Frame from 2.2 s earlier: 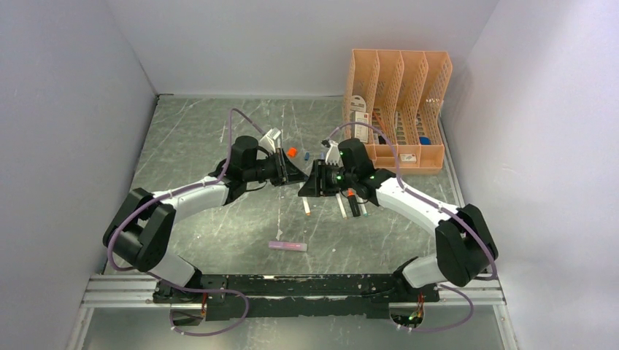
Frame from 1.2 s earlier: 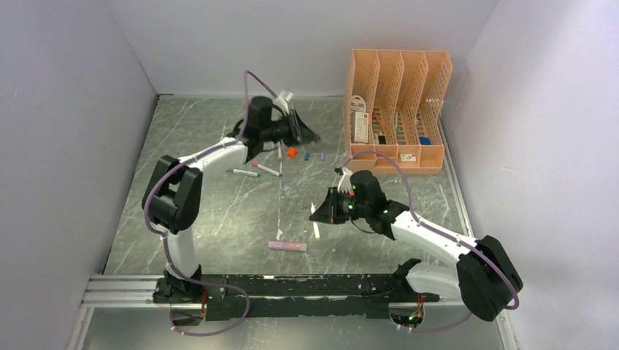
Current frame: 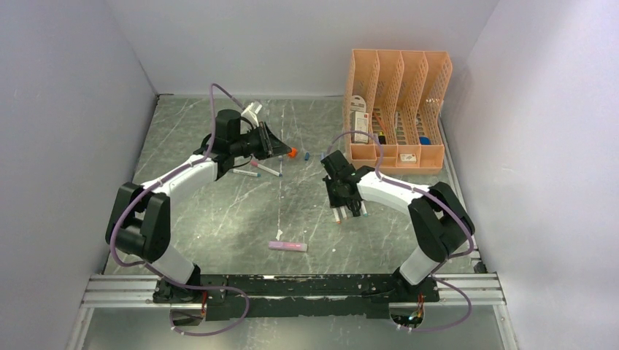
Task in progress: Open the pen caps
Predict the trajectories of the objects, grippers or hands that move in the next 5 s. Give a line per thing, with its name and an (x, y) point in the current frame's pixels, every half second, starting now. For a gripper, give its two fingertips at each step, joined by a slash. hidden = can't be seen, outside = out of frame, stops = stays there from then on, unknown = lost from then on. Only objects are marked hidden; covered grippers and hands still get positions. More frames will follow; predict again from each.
pink highlighter: (288, 247) (288, 247) (288, 247) (288, 247) (288, 247) (288, 247) (288, 247) (288, 247) (293, 244) (301, 232) (313, 195)
pink highlighter cap: (275, 246) (275, 246) (275, 246) (275, 246) (275, 246) (275, 246) (275, 246) (275, 246) hidden hidden (309, 183)
robot's left gripper: (289, 151)/(291, 150) (289, 151)/(291, 151) (301, 149)/(303, 148) (300, 149)/(306, 148) (296, 150)/(308, 148) (291, 145)/(309, 142) (262, 139)/(282, 136) (244, 157)/(264, 152) (243, 159)/(263, 154) (250, 164)/(268, 159) (277, 175)/(287, 168)
robot's right gripper: (333, 205)/(336, 204) (333, 205)/(339, 204) (331, 192)/(342, 190) (336, 200)/(348, 198) (336, 201)/(348, 199) (334, 201)/(345, 199) (305, 217)/(318, 210) (283, 243)/(295, 230) (288, 244)/(294, 235) (304, 234)/(309, 230) (312, 197)/(318, 195)

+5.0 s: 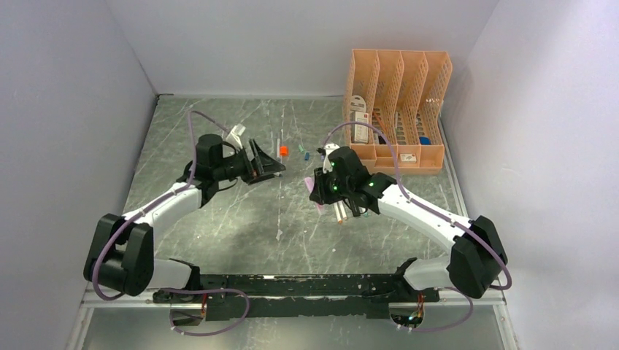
pink highlighter: (313, 195) (312, 196) (313, 196) (314, 196) (314, 196) (317, 187) (316, 190) (319, 205) (325, 206) (332, 200) (334, 207)
pink highlighter cap: (309, 183) (307, 184) (309, 184) (310, 184) (312, 184) (315, 174) (315, 172) (296, 129) (286, 114) (284, 140) (280, 159)
robot's left gripper: (274, 175)/(284, 167) (298, 180)/(309, 174) (304, 184)/(314, 179) (312, 183)/(315, 181) (313, 184)/(316, 183) (321, 177)/(322, 177) (321, 177)/(321, 178) (322, 175)/(322, 176) (285, 97)/(286, 97) (282, 145)/(285, 144) (279, 158)/(282, 158)
robot's right gripper: (312, 197)/(318, 195) (309, 197)/(314, 195) (309, 195)/(314, 194) (310, 195)/(315, 193) (311, 197)/(325, 193) (318, 199)/(327, 197) (314, 196)/(315, 196) (316, 197)/(317, 197) (322, 221)/(323, 220) (334, 198)/(337, 198) (332, 212)/(335, 211)

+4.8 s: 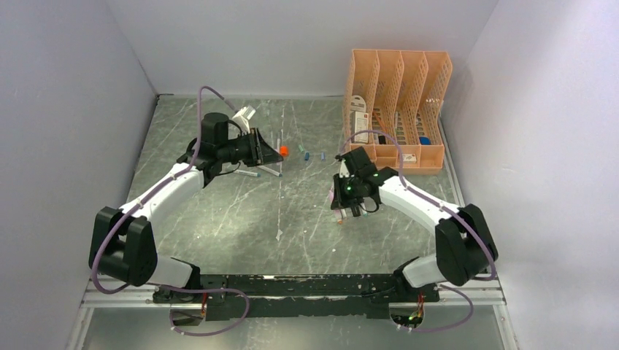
pink highlighter cap: (280, 159) (280, 159) (281, 159) (282, 163) (284, 164) (290, 156) (292, 149) (292, 144) (295, 146) (300, 152) (300, 152)
robot's left gripper: (279, 158)/(282, 158) (279, 159)/(283, 158) (279, 160)/(283, 159) (280, 161)/(283, 161) (284, 164)/(287, 163) (290, 155)/(293, 154) (292, 148)/(296, 147) (291, 143)/(296, 142) (290, 144)/(298, 143) (284, 141)/(300, 139) (252, 106)/(272, 104)
robot's right gripper: (334, 207)/(337, 207) (332, 212)/(335, 212) (330, 209)/(336, 208) (329, 208)/(338, 206) (318, 193)/(338, 189) (316, 195)/(342, 190) (319, 200)/(344, 195) (320, 206)/(345, 201) stops

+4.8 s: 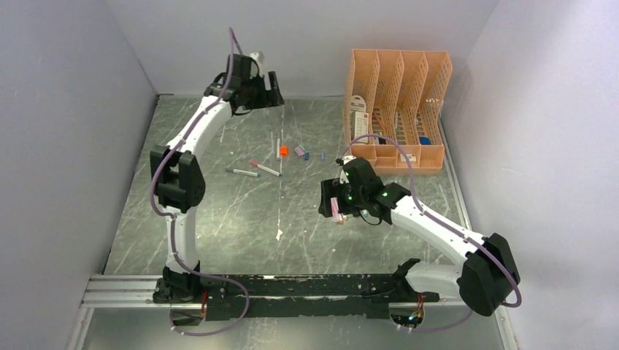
white and grey pen: (279, 148) (279, 148) (279, 148) (279, 148) (274, 147) (266, 151) (264, 147) (266, 152) (266, 161) (270, 165) (277, 169)
small grey pen cap: (279, 140) (279, 140) (279, 140) (279, 140) hidden hidden hidden hidden hidden (278, 155) (286, 158)
robot's left gripper: (263, 106)/(284, 103) (256, 123)/(274, 121) (266, 133)/(284, 133) (267, 141)/(285, 141) (267, 141)/(280, 142) (268, 144)/(268, 144) (268, 139)/(269, 139) (274, 141)/(275, 141) (272, 152)/(273, 152) (276, 156)/(277, 155) (283, 161)/(283, 161)
robot's right gripper: (320, 210)/(344, 205) (319, 210)/(341, 206) (319, 208)/(341, 204) (321, 209)/(343, 205) (323, 208)/(345, 204) (327, 203)/(350, 199) (332, 197)/(356, 193) (333, 192)/(357, 189) (352, 169)/(375, 172) (357, 154)/(379, 159) (349, 154)/(368, 158)

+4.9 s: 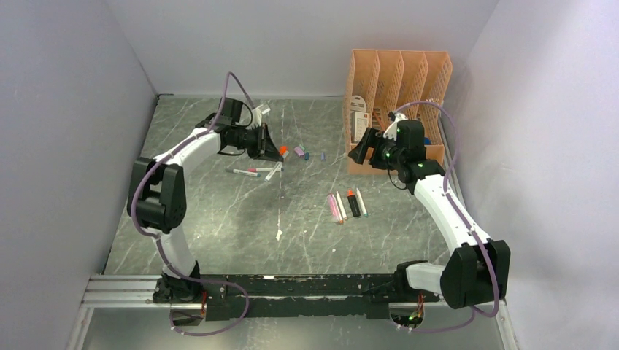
white and grey pen: (277, 167) (283, 182) (289, 197) (296, 199) (304, 195) (307, 189) (309, 185) (309, 184) (310, 185) (313, 186) (313, 190)
small grey pen cap: (285, 156) (293, 171) (301, 186) (307, 186) (314, 180) (314, 173) (314, 167) (312, 167) (310, 167) (312, 169) (312, 172)
robot's left gripper: (282, 159)/(282, 159) (292, 184)/(293, 184) (299, 193)/(299, 193) (298, 190)/(299, 190) (310, 186)/(310, 186) (312, 176)/(313, 176) stops
robot's right gripper: (350, 154)/(370, 158) (315, 178)/(330, 177) (308, 180)/(320, 174) (313, 182)/(325, 177) (313, 192)/(323, 189) (311, 191)/(319, 188) (307, 191)/(314, 188) (303, 192)/(306, 191) (308, 193)/(311, 193) (312, 195)/(315, 194) (312, 198)/(315, 197)

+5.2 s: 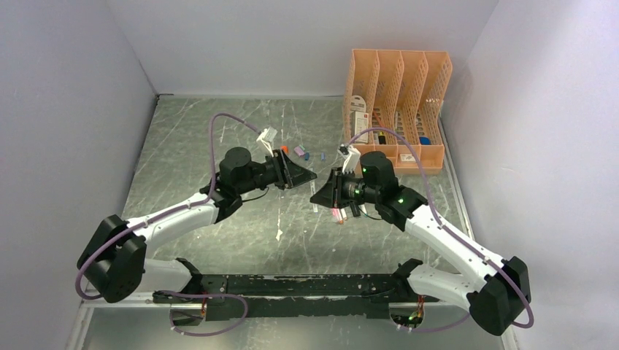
white and grey pen: (313, 191) (313, 193) (311, 196) (309, 206) (314, 216) (325, 203) (343, 203) stops
small grey pen cap: (312, 173) (312, 175) (311, 180) (302, 157) hidden hidden hidden hidden hidden hidden hidden
robot's left gripper: (311, 174)/(316, 175) (315, 176)/(315, 176) (312, 177)/(312, 177) (293, 136)/(294, 136) (280, 119)/(281, 119) (277, 138)/(278, 138) (278, 145)/(278, 145) (278, 146)/(279, 146) (294, 155)/(294, 154) (313, 161)/(314, 161) (313, 162)/(319, 161)
robot's right gripper: (311, 199)/(314, 198) (311, 201)/(314, 200) (308, 204)/(310, 204) (308, 217)/(311, 217) (313, 223)/(316, 223) (322, 206)/(326, 205) (345, 206)/(349, 205) (346, 206)/(354, 204) (344, 198)/(355, 195) (347, 197)/(358, 195) (349, 202)/(360, 200)

